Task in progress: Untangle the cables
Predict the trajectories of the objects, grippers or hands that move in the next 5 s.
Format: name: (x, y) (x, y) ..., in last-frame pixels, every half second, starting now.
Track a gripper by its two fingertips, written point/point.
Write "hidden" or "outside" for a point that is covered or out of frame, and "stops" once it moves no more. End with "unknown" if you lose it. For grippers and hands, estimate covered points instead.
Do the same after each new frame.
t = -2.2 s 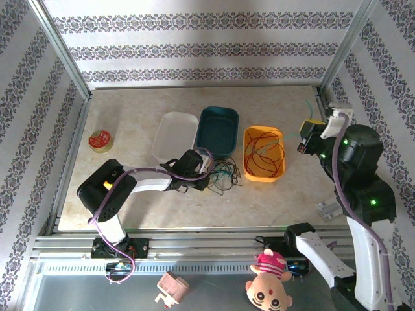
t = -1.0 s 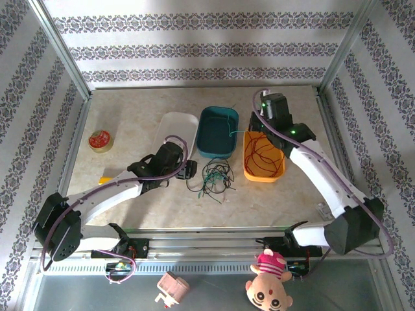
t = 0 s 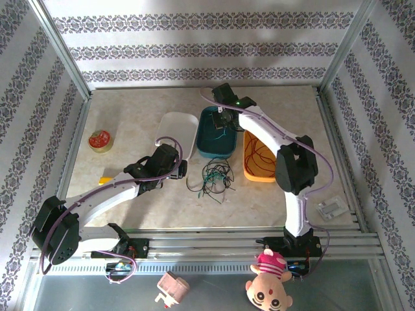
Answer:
green cable: (211, 180) (211, 180) (211, 180) (211, 180) (211, 180) (213, 180) (218, 183) stops
short black cable: (221, 177) (221, 177) (221, 177) (221, 177) (221, 177) (222, 177) (227, 183) stops
robot's left gripper: (163, 162)/(182, 165) (164, 164)/(183, 166) (169, 164)/(188, 168) (183, 171)/(200, 178) (195, 177)/(209, 184) (203, 184)/(204, 184) (200, 175)/(200, 175) (195, 175)/(198, 176) (194, 176)/(201, 180) (199, 176)/(207, 180) (203, 176)/(212, 181)
robot's right gripper: (223, 121)/(223, 121) (218, 135)/(218, 135) (215, 120)/(227, 117) (217, 151)/(228, 147) (221, 174)/(229, 171) (228, 173)/(228, 173) (243, 185)/(243, 185) (237, 184)/(248, 181) (220, 177)/(228, 174) (218, 181)/(227, 177) (218, 175)/(218, 175)

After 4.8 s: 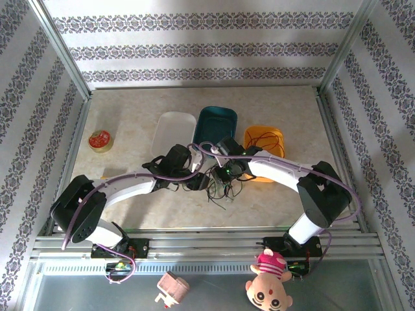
green cable: (219, 180) (219, 181) (218, 181) (218, 181) (216, 183) (214, 184) (214, 184) (213, 178) (212, 176) (212, 174) (211, 172)
green cable: (219, 184) (218, 184) (218, 185) (217, 185) (214, 187) (211, 189) (211, 189) (209, 181) (207, 178) (205, 174) (204, 170)
short black cable: (228, 185) (228, 185) (227, 184) (227, 184) (227, 185) (227, 187) (227, 187) (226, 185) (224, 182) (222, 178) (220, 175)
black cable: (213, 181) (213, 181) (213, 182) (213, 182) (208, 183) (203, 184) (203, 184) (204, 181) (201, 179) (199, 178) (196, 177)
black cable: (219, 187) (218, 187) (218, 188) (218, 189) (218, 190) (217, 191) (217, 191) (214, 183) (211, 182) (209, 181) (206, 180)
robot's left gripper: (201, 178)/(209, 182) (204, 176)/(214, 182) (205, 177)/(214, 183) (198, 177)/(209, 182) (194, 174)/(206, 178) (185, 171)/(198, 173) (175, 167)/(189, 167) (193, 173)/(205, 177) (207, 182)/(214, 186) (210, 177)/(210, 177) (195, 182)/(196, 182)
robot's right gripper: (217, 178)/(221, 176) (216, 172)/(218, 171) (213, 175)/(217, 174) (212, 176)/(219, 174) (209, 180)/(216, 177) (207, 182)/(215, 177) (206, 183)/(212, 179) (211, 171)/(211, 171) (216, 167)/(216, 167) (229, 166)/(229, 166) (254, 154)/(254, 154)

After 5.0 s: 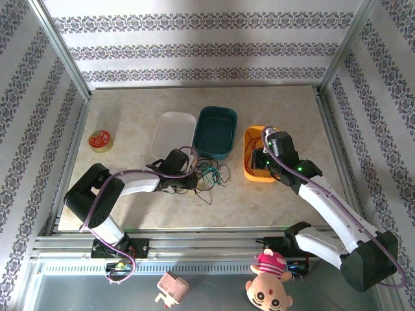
green cable: (211, 172) (211, 172) (212, 171) (216, 164) (226, 151) (235, 133) (219, 135) (216, 137) stops
green cable: (204, 170) (204, 170) (204, 170) (206, 168) (207, 166) (206, 168) (204, 168) (202, 168) (202, 167) (203, 166) (210, 164)
robot's right gripper: (254, 154)/(254, 154) (215, 174)/(224, 172) (216, 172)/(216, 172) (221, 157)/(221, 157) (248, 139)/(248, 139) (252, 135)/(252, 135) (223, 132)/(231, 133) (204, 162)/(211, 160) (202, 169)/(208, 167) (206, 168)/(206, 168) (223, 163)/(223, 163)

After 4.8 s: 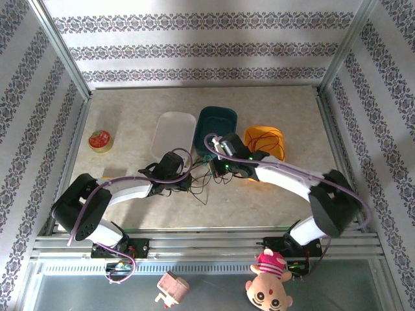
green cable: (204, 165) (219, 163) (220, 174) (217, 170) (216, 168) (215, 168) (214, 168) (213, 168) (211, 169) (209, 169) (213, 170)
short black cable: (221, 174) (234, 172) (233, 178) (226, 177) (222, 176) (222, 177) (221, 178) (220, 177) (218, 176) (216, 177) (220, 177)
black cable: (196, 174) (205, 172) (202, 179) (201, 180) stops
robot's left gripper: (189, 181)/(189, 181) (194, 175)/(194, 175) (188, 177)/(199, 180) (207, 175)/(215, 183) (210, 175)/(212, 177) (212, 178)/(212, 178) (213, 176)/(214, 177) (212, 175)/(212, 175) (208, 174)/(208, 174) (207, 171)/(207, 171) (202, 173)/(202, 173)
robot's right gripper: (212, 165)/(212, 165) (233, 166)/(233, 166) (229, 173)/(229, 173) (220, 168)/(220, 168) (213, 168)/(213, 168) (212, 167)/(212, 167) (210, 170)/(210, 170) (213, 169)/(219, 170) (210, 178)/(217, 178) (207, 186)/(207, 186) (225, 176)/(225, 176)

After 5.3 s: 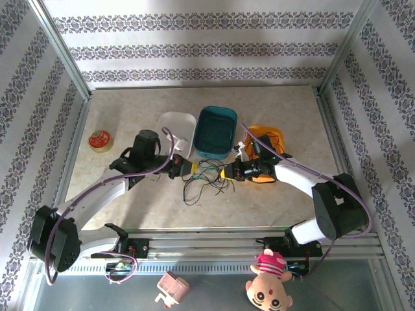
green cable: (215, 170) (225, 170) (222, 170) (222, 168) (222, 166) (221, 165) (221, 158) (219, 152) (215, 150) (211, 148) (211, 146)
short black cable: (223, 177) (229, 175) (226, 175) (227, 173) (227, 171) (226, 170) (224, 167) (213, 160) (195, 151) (178, 143) (170, 140)
robot's left gripper: (196, 167)/(196, 167) (185, 138)/(185, 138) (213, 170)/(219, 176) (218, 168)/(224, 174) (220, 168)/(223, 171) (216, 167)/(221, 171) (217, 163)/(217, 163) (198, 134)/(198, 134) (209, 129)/(215, 130) (180, 114)/(199, 116) (135, 166)/(155, 160)
robot's right gripper: (223, 176)/(223, 176) (229, 176)/(230, 177) (222, 176)/(223, 176) (221, 174)/(222, 174) (223, 173)/(223, 173) (221, 172)/(222, 172) (220, 172)/(220, 173) (232, 176)/(232, 176) (228, 178)/(228, 178) (223, 164)/(224, 164) (177, 130)/(183, 132)

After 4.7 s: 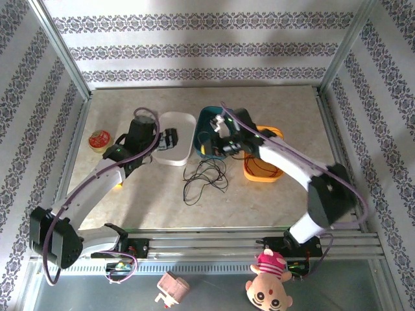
green cable: (209, 147) (212, 145) (215, 142) stops
black cable: (201, 179) (201, 179) (201, 179) (204, 171) (208, 157) (214, 125) (211, 94) (203, 93) (195, 91) (183, 96) (175, 121)
black cable: (207, 181) (207, 181) (207, 181) (210, 177) (212, 171) (206, 172) (205, 180) stops
robot's left gripper: (152, 135)/(173, 133) (135, 166)/(155, 161) (181, 180)/(197, 186) (201, 192)/(206, 195) (212, 142)/(212, 142) (212, 129)/(212, 129) (205, 106)/(205, 106) (222, 156)/(222, 156) (195, 133)/(195, 133) (183, 91)/(183, 91) (168, 116)/(168, 116)
robot's right gripper: (203, 152)/(203, 152) (178, 129)/(187, 131) (212, 151)/(224, 150) (226, 157)/(237, 158) (237, 151)/(248, 153) (236, 152)/(247, 153) (237, 154)/(249, 155) (240, 152)/(251, 153) stops

